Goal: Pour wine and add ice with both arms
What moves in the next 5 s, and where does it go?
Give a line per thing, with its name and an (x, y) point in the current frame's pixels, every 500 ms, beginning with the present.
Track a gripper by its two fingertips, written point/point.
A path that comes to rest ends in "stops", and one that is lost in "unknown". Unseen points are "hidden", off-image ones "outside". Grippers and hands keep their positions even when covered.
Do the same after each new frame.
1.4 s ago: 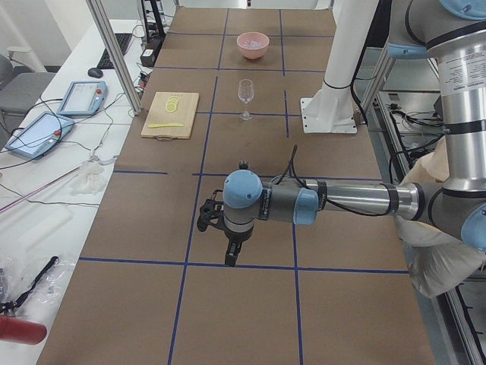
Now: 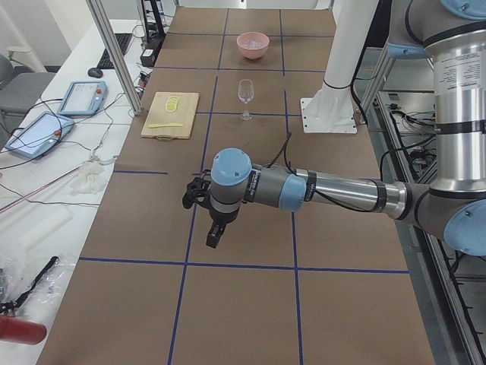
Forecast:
robot's left gripper: (215, 244)/(227, 219) (196, 218)/(213, 197) (184, 188)/(204, 170) (191, 158)/(206, 142) (212, 153)/(222, 136) (231, 165)/(235, 148) (236, 172)/(240, 155) (237, 179)/(240, 163) (238, 178)/(240, 168) stops

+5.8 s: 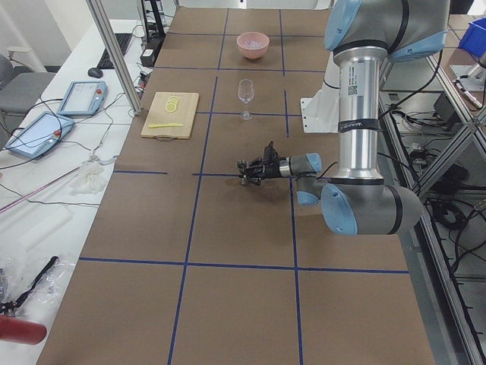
steel jigger: (243, 172) (244, 155) (244, 137) (244, 120) (242, 103) (240, 91) (238, 89) (237, 86) (237, 85) stops
robot's left gripper: (239, 175)/(239, 171) (239, 164)/(241, 161) (242, 140)/(244, 137) (239, 122)/(242, 120) (236, 101)/(239, 99) (235, 92)/(237, 92) (234, 89)/(236, 90) (233, 88)/(235, 90) (233, 85)/(234, 88) (232, 83)/(234, 86) (232, 80)/(233, 84)

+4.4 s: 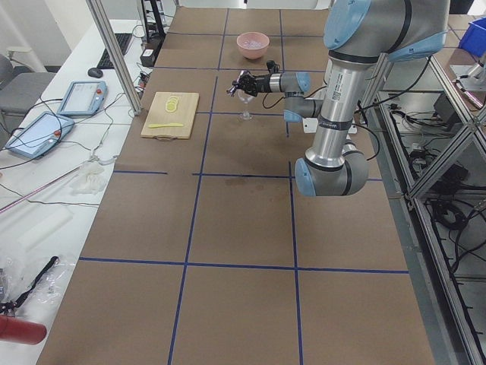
steel jigger: (237, 84) (238, 82) (238, 79) (238, 82) (238, 86) (239, 92) (245, 118) (246, 137) (245, 155) (244, 160) (243, 165)
robot's left gripper: (232, 84)/(234, 87) (232, 81)/(233, 85) (232, 78)/(233, 82) (232, 74)/(233, 78) (231, 74)/(233, 78) (235, 95)/(237, 97) (240, 115)/(242, 115) (241, 137)/(244, 135) (241, 159)/(243, 156) (237, 169)/(239, 166) (238, 170)/(240, 166)

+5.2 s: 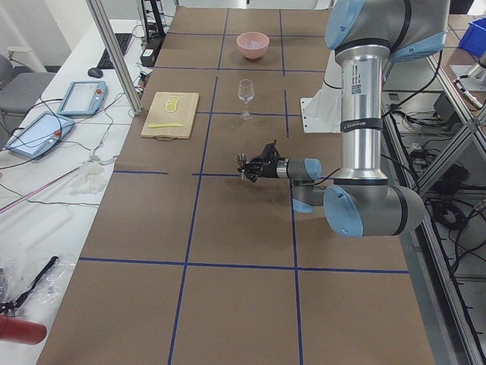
robot's left gripper: (239, 169)/(240, 166) (239, 172)/(241, 168) (240, 173)/(241, 170) (240, 174)/(242, 170) (240, 177)/(246, 165) (238, 173)/(246, 158) (235, 169)/(242, 153) (226, 169)/(235, 153) (198, 183)/(212, 170) (155, 198)/(174, 189) (158, 238)/(173, 220)

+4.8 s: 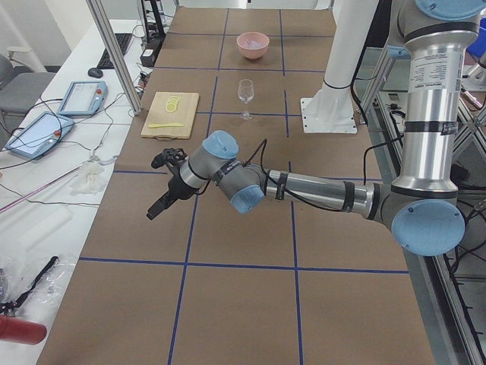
robot's left gripper: (150, 217)/(168, 203) (181, 248)/(191, 225) (202, 250)/(211, 225) (206, 254)/(216, 229) (205, 253)/(216, 229) stops
robot's right gripper: (249, 5)/outside (249, 5)/outside (249, 5)/outside (247, 4)/outside (244, 18)/(244, 13) (245, 35)/(247, 30) (250, 42)/(252, 36) (253, 45)/(254, 40) (254, 47)/(255, 42) stops

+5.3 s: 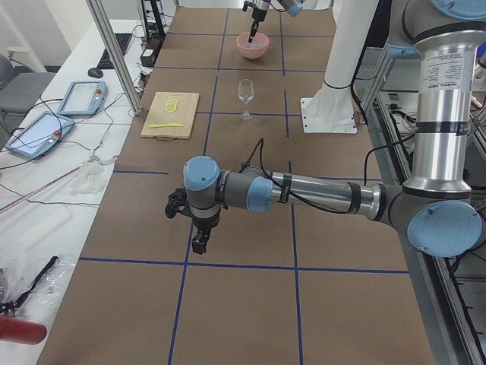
clear ice cube: (250, 42) (245, 50) (243, 58) (244, 66) (246, 73) (247, 82) (246, 92) (246, 97) stops
robot's left gripper: (203, 251)/(214, 226) (206, 254)/(219, 230) (207, 255)/(221, 232) (208, 255)/(221, 232) (208, 256)/(221, 232) (208, 256)/(221, 232) (208, 256)/(221, 232) (208, 258)/(222, 234) (212, 268)/(224, 243) (227, 277)/(236, 249) (227, 273)/(237, 245)
robot's right gripper: (249, 44)/(249, 43) (244, 53)/(244, 51) (246, 61)/(246, 59) (249, 74)/(249, 72) (249, 79)/(249, 77) (248, 81)/(248, 77) (250, 82)/(250, 73) (247, 78)/(246, 68) (234, 57)/(233, 47) (231, 30)/(227, 22) (239, 14)/(237, 6)

